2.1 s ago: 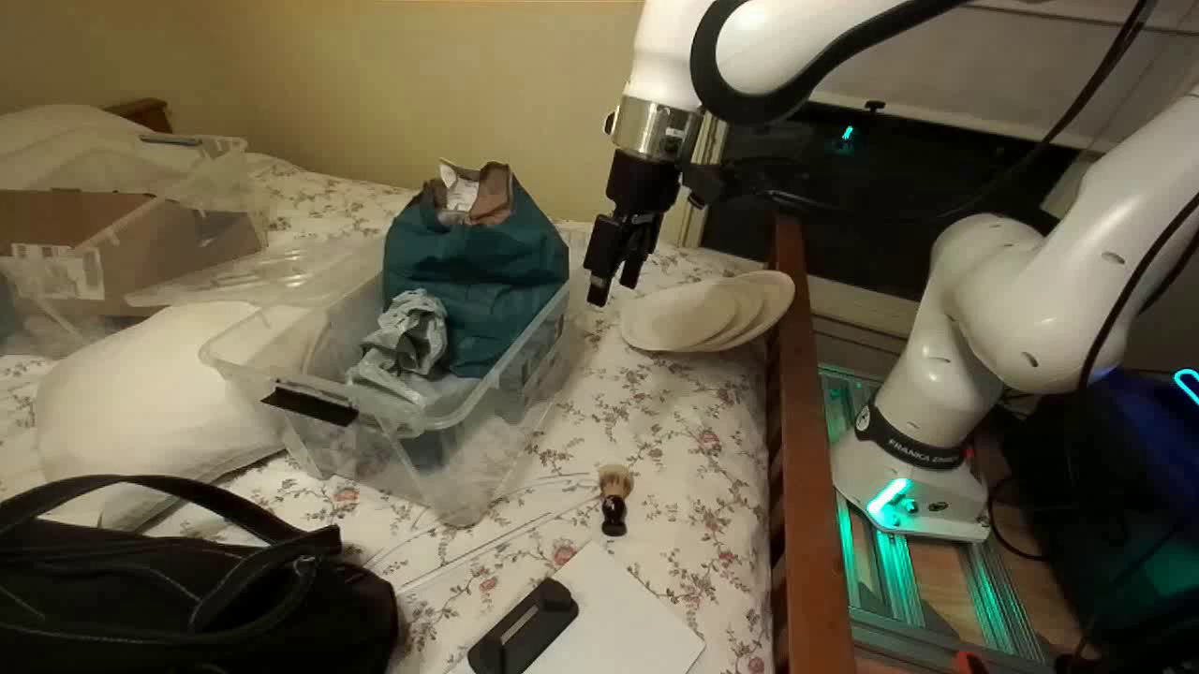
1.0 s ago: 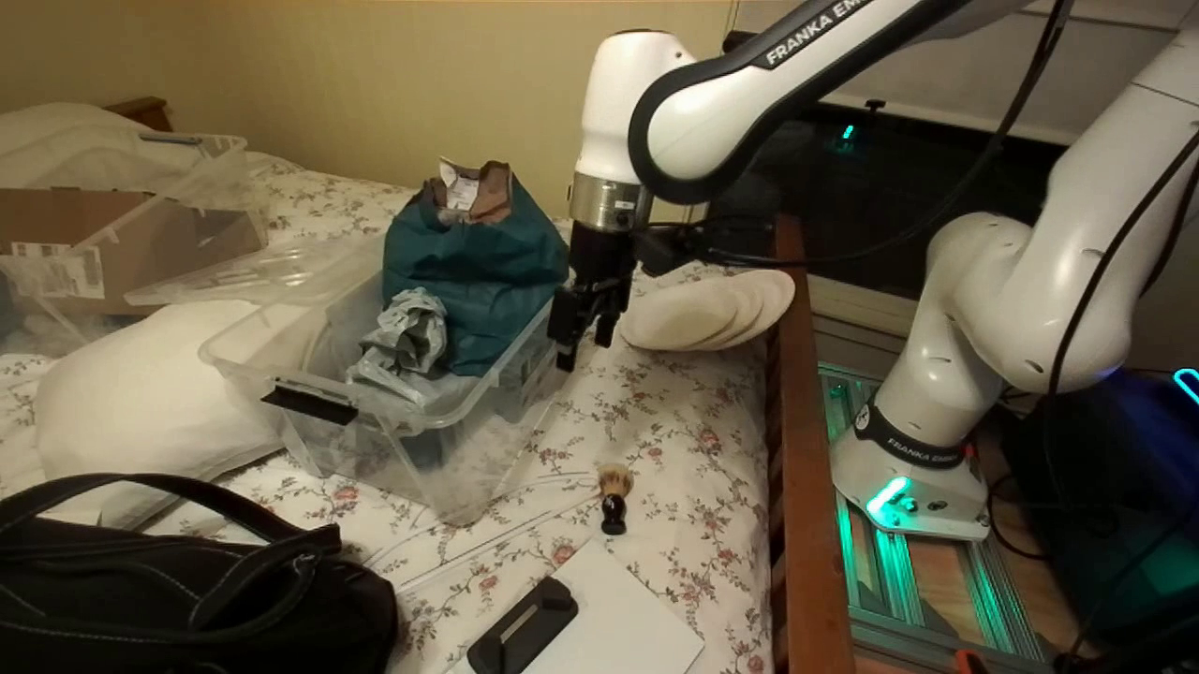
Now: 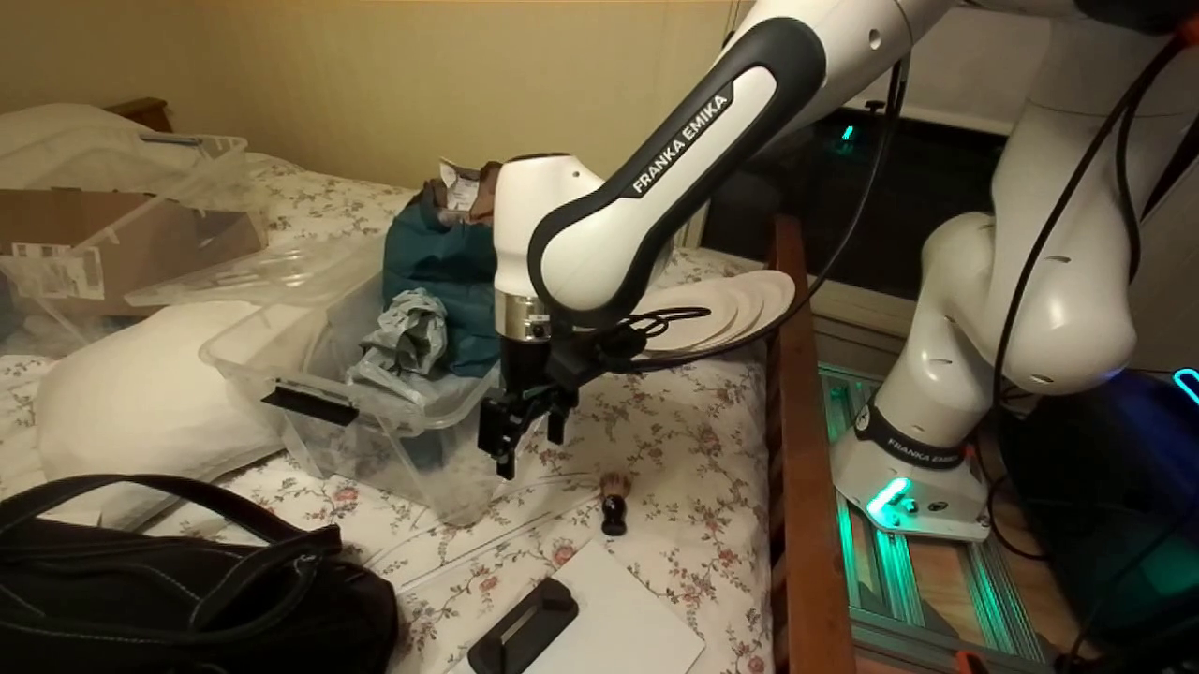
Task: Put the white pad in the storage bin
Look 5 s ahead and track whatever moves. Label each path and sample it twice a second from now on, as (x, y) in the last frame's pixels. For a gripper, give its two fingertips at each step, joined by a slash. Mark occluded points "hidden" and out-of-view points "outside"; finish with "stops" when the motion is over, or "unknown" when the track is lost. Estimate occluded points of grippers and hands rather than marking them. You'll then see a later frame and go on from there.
gripper: (554, 442)/(509, 473) (560, 484)/(517, 524) (554, 533)/(514, 579) (564, 553)/(528, 607) (566, 533)/(537, 591) (553, 552)/(532, 618) (564, 545)/(561, 612) (552, 549)/(558, 601) (548, 580)/(553, 601) (543, 579)/(549, 598) (539, 620)/(544, 643)

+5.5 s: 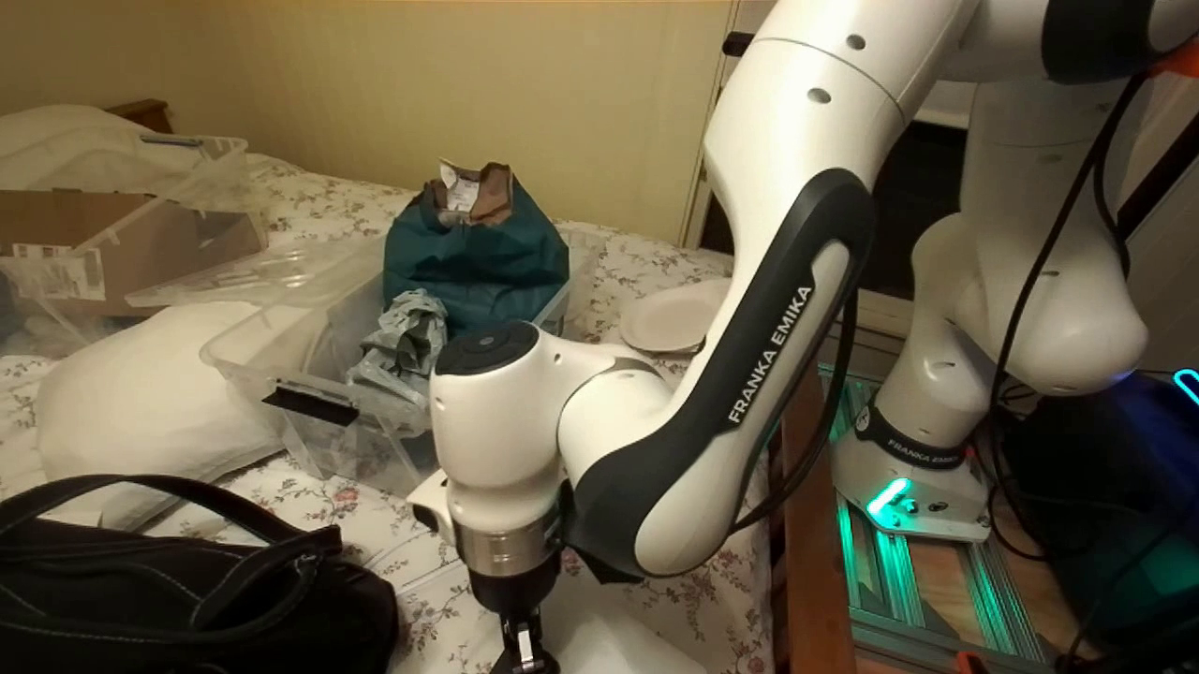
gripper: (523, 644)/(528, 671) (515, 653)/outside (512, 651)/outside (509, 599)/(507, 663) (512, 579)/(510, 665) (504, 585)/(507, 670) (491, 602)/outside (477, 619)/outside (486, 637)/outside stops

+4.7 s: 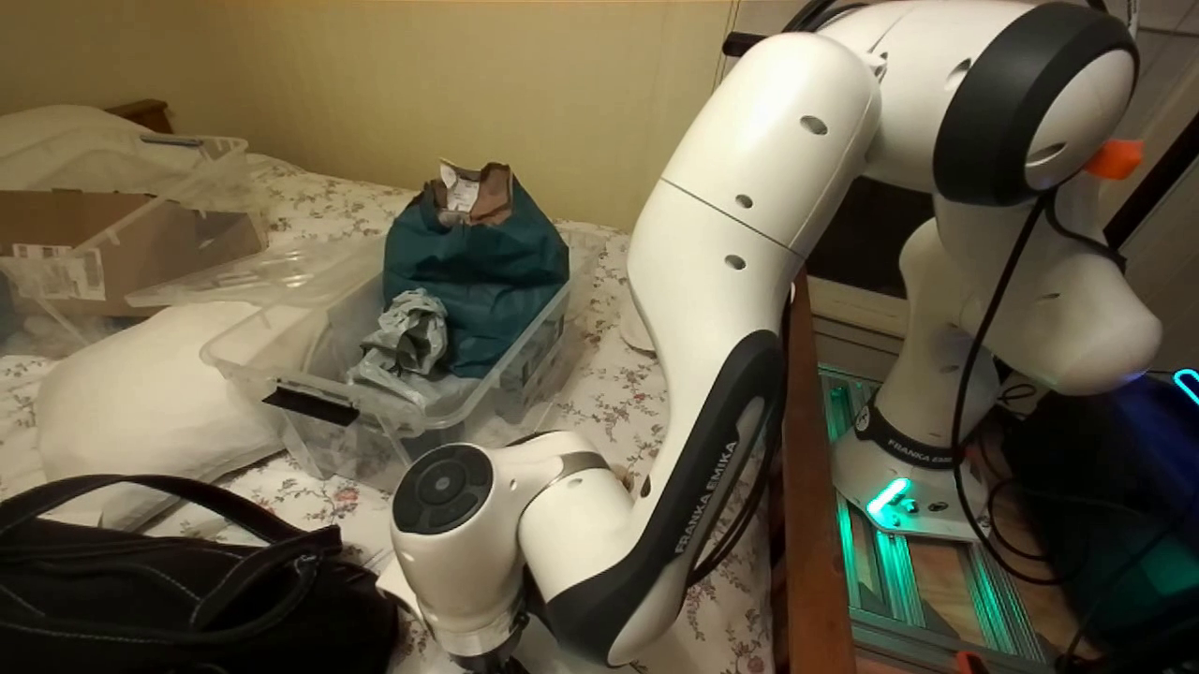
white pad with black handle: (555, 670) (555, 670) (555, 671) (555, 672) hidden hidden (478, 672) (490, 670) (506, 668) (531, 664) (521, 648)
gripper: (493, 651)/outside (490, 647)/outside (492, 659)/outside outside outside (501, 667)/outside (488, 594)/(478, 622) (522, 567)/(508, 595) (531, 556)/(517, 582) (542, 512)/(526, 537) (560, 518)/(545, 546)

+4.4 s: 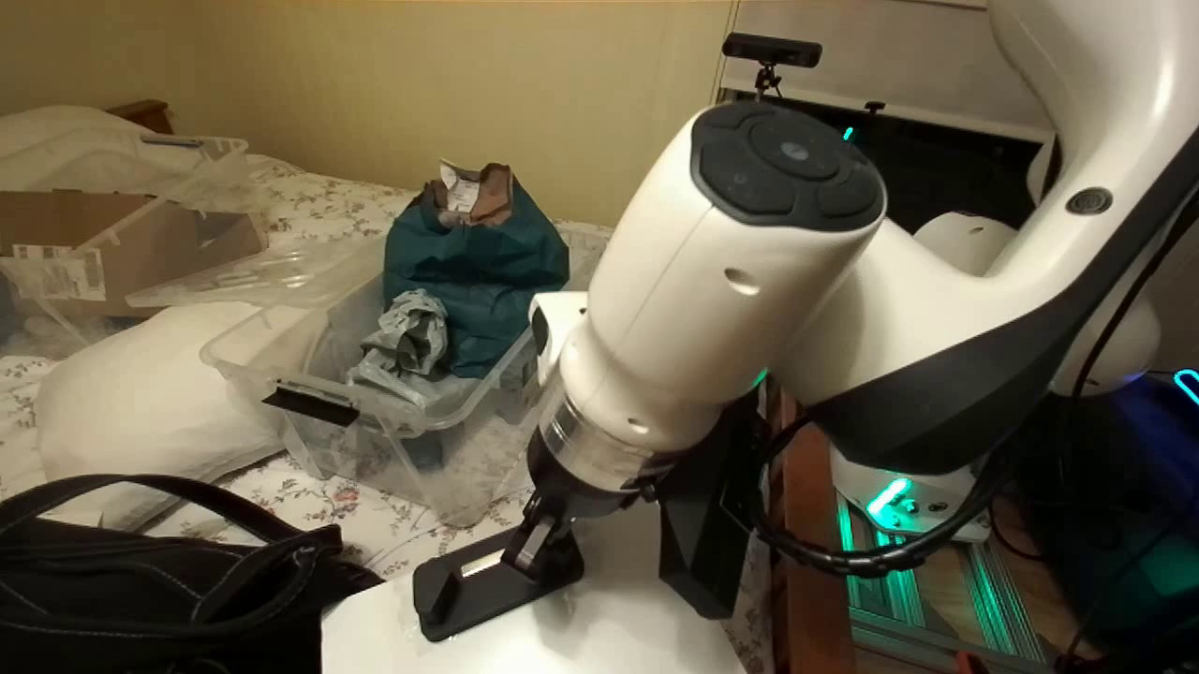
white pad with black handle: (532, 667) (525, 656) (501, 608) (466, 471) (445, 343) (424, 323) (404, 335) (395, 345) (386, 356) (388, 366) (373, 356)
gripper: (538, 519)/(523, 544) (557, 519)/(541, 546) (562, 476)/(544, 498) (531, 334)/(508, 343) (524, 247)/(503, 249) (505, 248)/(484, 249) (471, 259)/(450, 259) (455, 275)/(434, 274) (459, 298)/(439, 298) (453, 299)/(431, 299) (444, 270)/(383, 268)

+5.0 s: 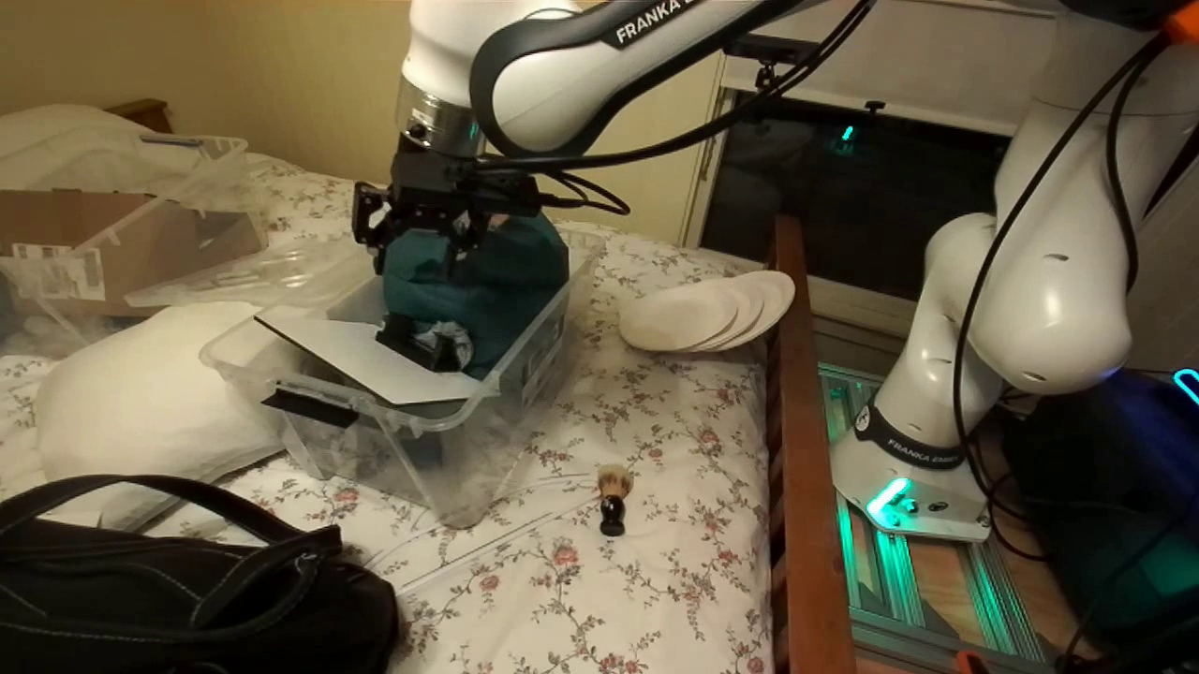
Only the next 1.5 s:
white pad with black handle: (373, 356) (389, 373) stops
gripper: (444, 270)/(383, 268) (451, 282)/(379, 306) (468, 297)/(403, 354) (495, 310)/(426, 380)

